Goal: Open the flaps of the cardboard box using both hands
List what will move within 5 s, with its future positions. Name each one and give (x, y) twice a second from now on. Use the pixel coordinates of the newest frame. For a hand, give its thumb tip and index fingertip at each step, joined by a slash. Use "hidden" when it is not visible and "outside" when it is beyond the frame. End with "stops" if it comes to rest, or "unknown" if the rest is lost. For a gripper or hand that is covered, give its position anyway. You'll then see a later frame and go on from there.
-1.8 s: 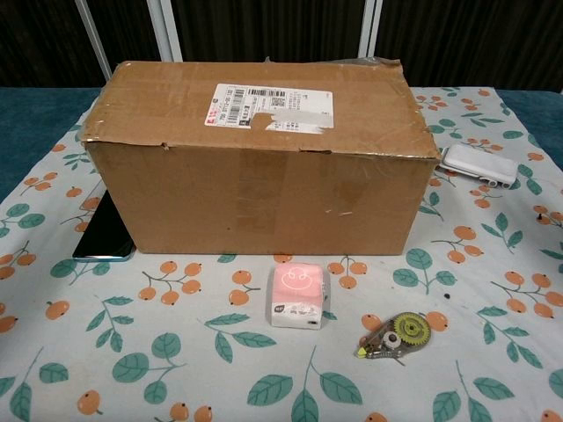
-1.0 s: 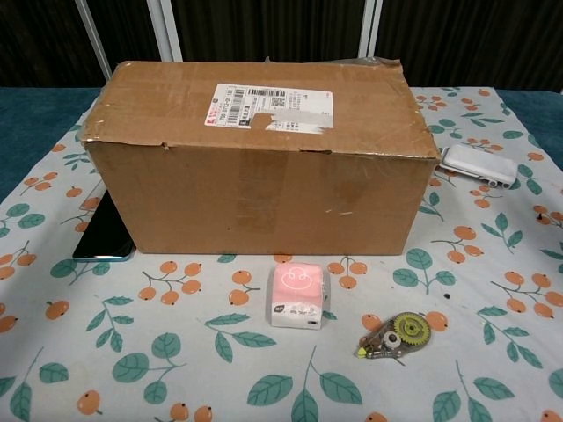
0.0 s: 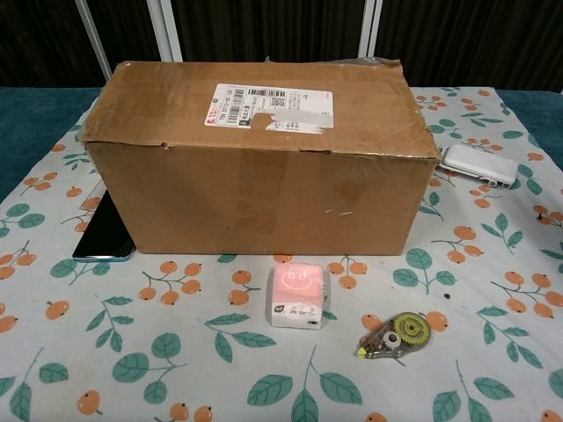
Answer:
brown cardboard box: (259, 156) (259, 156) (259, 156) (259, 148) (259, 129) (261, 123) (260, 152) (258, 180) stops
left robot hand: outside (155, 35)/(174, 44) (159, 55)/(170, 59) (161, 48)/(169, 51) (150, 12)/(161, 13) outside (155, 11)/(169, 67) (155, 16)/(175, 31) (83, 15)/(113, 0) outside outside

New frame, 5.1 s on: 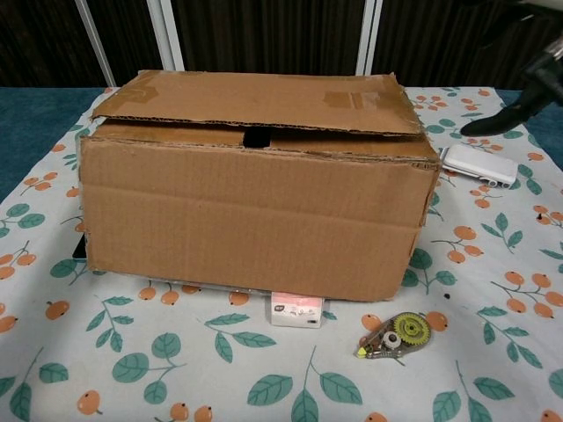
brown cardboard box: (258, 180) (258, 180) (258, 180) (258, 180) (258, 180) (258, 149) (258, 150) (258, 151) (258, 166) (258, 180) (258, 180)
right robot hand: (464, 131)/(481, 44) (383, 155)/(354, 31) (366, 130)/(344, 17) (370, 141)/(347, 31) (365, 111)/(339, 9) (341, 31)/(325, 0) (340, 1)/(325, 0) outside outside outside outside

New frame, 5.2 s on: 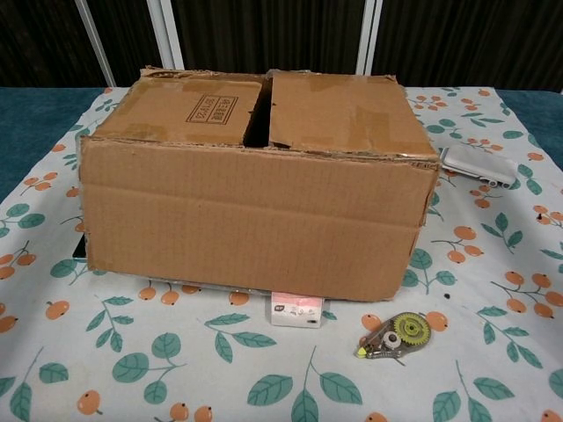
brown cardboard box: (258, 180) (258, 180) (258, 180) (258, 180) (258, 180) (258, 180) (258, 180) (258, 181) (255, 184) (245, 188) (245, 186)
left robot hand: outside outside (13, 46)/(66, 0) (124, 47)/(200, 47) (167, 68)/(241, 83) (194, 99)/(260, 118) (212, 100)/(263, 119) (215, 105)/(263, 125) (224, 103)/(259, 128) (239, 93)/(245, 126) (236, 66)/(231, 95)

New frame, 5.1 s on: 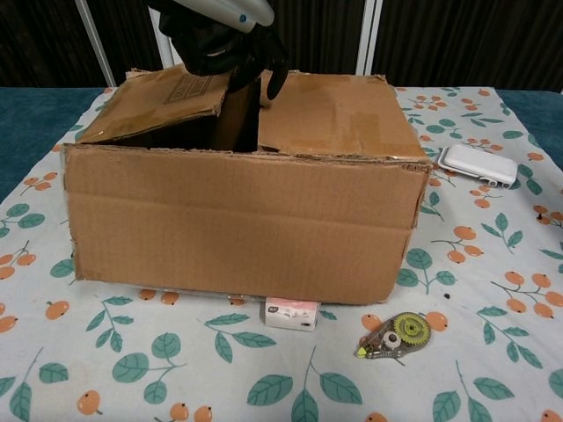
brown cardboard box: (245, 186) (244, 182) (243, 180) (239, 177) (234, 173) (230, 171) (235, 177) (245, 185) stops
left robot hand: (236, 61)/(229, 89) (216, 22)/(205, 56) (177, 5)/(176, 34) (137, 0)/(152, 14) (130, 0)/(154, 7) outside outside outside outside outside outside
right robot hand: outside outside outside outside outside outside outside outside outside (492, 51)/(484, 0) (398, 26)/(367, 29)

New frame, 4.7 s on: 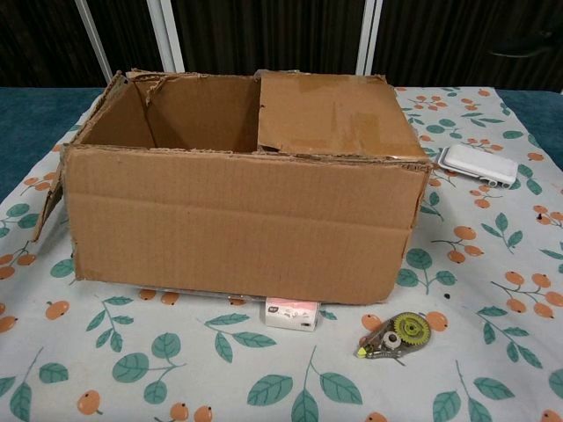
brown cardboard box: (245, 185) (245, 185) (245, 185) (245, 185) (250, 185) (263, 186) (276, 186) (281, 182) (287, 178) (300, 173) (323, 161)
right robot hand: (492, 51)/(484, 0) (335, 9)/(289, 48) (229, 77)/(206, 124) (250, 108)/(242, 147) (271, 102)/(267, 136) (288, 117)/(283, 142) (303, 107)/(297, 132) (316, 71)/(311, 96) (341, 36)/(337, 61) (377, 9)/(375, 36) (410, 0)/(407, 17)

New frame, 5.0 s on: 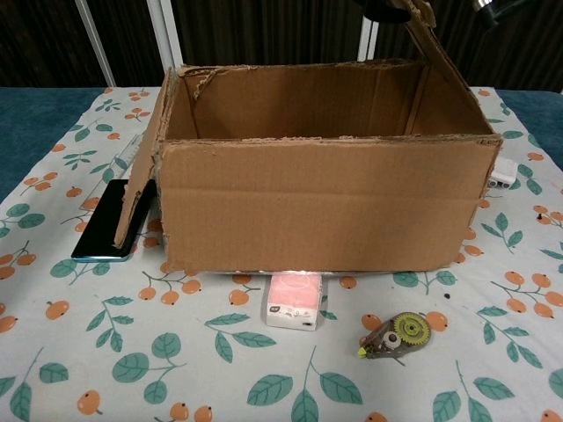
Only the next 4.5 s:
brown cardboard box: (323, 161) (327, 158) (328, 158) (330, 158) (332, 156) (336, 154) (339, 155) (336, 161) (331, 164) (328, 165)
right robot hand: (410, 0)/(407, 17) (419, 0)/(411, 11) (435, 0)/(424, 2) outside outside outside outside outside outside outside

